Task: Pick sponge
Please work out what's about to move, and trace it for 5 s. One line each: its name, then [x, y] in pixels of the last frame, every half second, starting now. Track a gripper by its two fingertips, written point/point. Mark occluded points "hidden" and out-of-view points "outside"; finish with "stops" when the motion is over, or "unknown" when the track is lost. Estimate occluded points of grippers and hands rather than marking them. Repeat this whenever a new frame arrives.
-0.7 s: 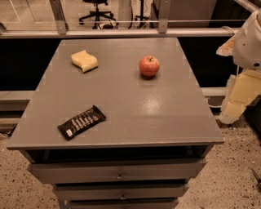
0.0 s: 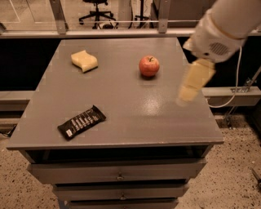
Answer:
yellow sponge: [84, 61] [84, 61] [84, 61] [84, 61] [84, 61] [84, 61] [84, 61] [84, 61] [85, 60] [84, 56] [82, 41]
robot gripper: [181, 103]/[184, 46] [156, 91]/[164, 42] [130, 80]/[144, 38] [107, 71]/[124, 35] [89, 67]/[106, 36] [76, 66]/[93, 38] [75, 69]/[91, 43] [73, 71]/[88, 48] [76, 67]/[86, 51] [79, 60]/[84, 51] [80, 46]/[84, 37]

